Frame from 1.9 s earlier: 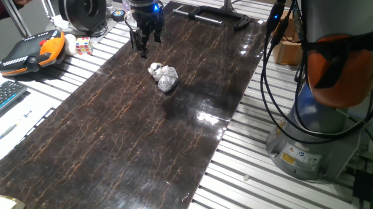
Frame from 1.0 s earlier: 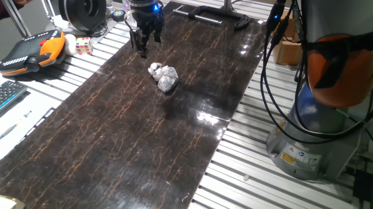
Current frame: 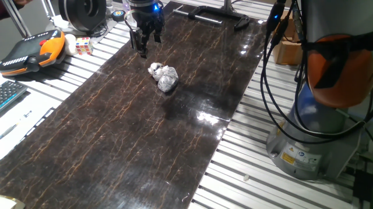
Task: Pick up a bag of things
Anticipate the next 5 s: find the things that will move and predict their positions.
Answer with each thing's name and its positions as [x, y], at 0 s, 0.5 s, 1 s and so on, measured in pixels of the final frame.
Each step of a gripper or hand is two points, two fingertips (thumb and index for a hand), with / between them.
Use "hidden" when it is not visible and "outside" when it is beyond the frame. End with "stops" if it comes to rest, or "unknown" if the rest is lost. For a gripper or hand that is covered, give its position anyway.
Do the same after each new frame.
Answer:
robot gripper: [144, 57]/[158, 42] [147, 56]/[156, 47] [149, 56]/[155, 50] [151, 55]/[153, 53] [154, 58]/[155, 56] [154, 60]/[156, 59] [155, 63]/[156, 62] stops

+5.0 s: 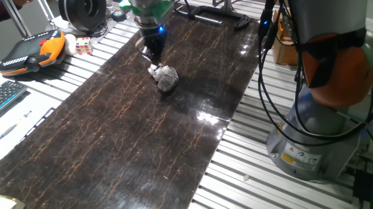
knotted white plastic bag: [164, 77] [164, 77] [164, 77] [164, 77] [164, 77] [164, 77] [164, 78] [165, 76] [165, 76] [163, 73] [161, 69]
robot gripper: [156, 66]/[157, 64] [151, 69]/[161, 59] [151, 71]/[163, 56] [151, 73]/[164, 59] [151, 77]/[163, 62] [151, 79]/[164, 64] [155, 81]/[165, 68] [157, 80]/[162, 73] [158, 80]/[161, 74] [157, 75]/[160, 70] [154, 71]/[158, 65]
operator's hand: outside outside [28, 1]/[35, 1] [30, 2]/[38, 2] [31, 4]/[39, 4] [31, 5]/[40, 5] [32, 7]/[41, 7] [32, 6]/[41, 6] [32, 5]/[40, 5] [29, 2]/[37, 2] outside

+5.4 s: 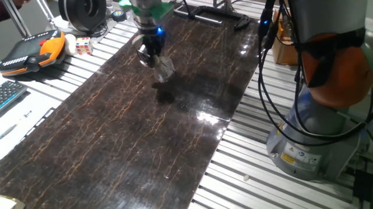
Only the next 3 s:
robot gripper: [152, 67]/[157, 60] [148, 63]/[153, 57] [147, 61]/[153, 54] [149, 60]/[154, 54] stops

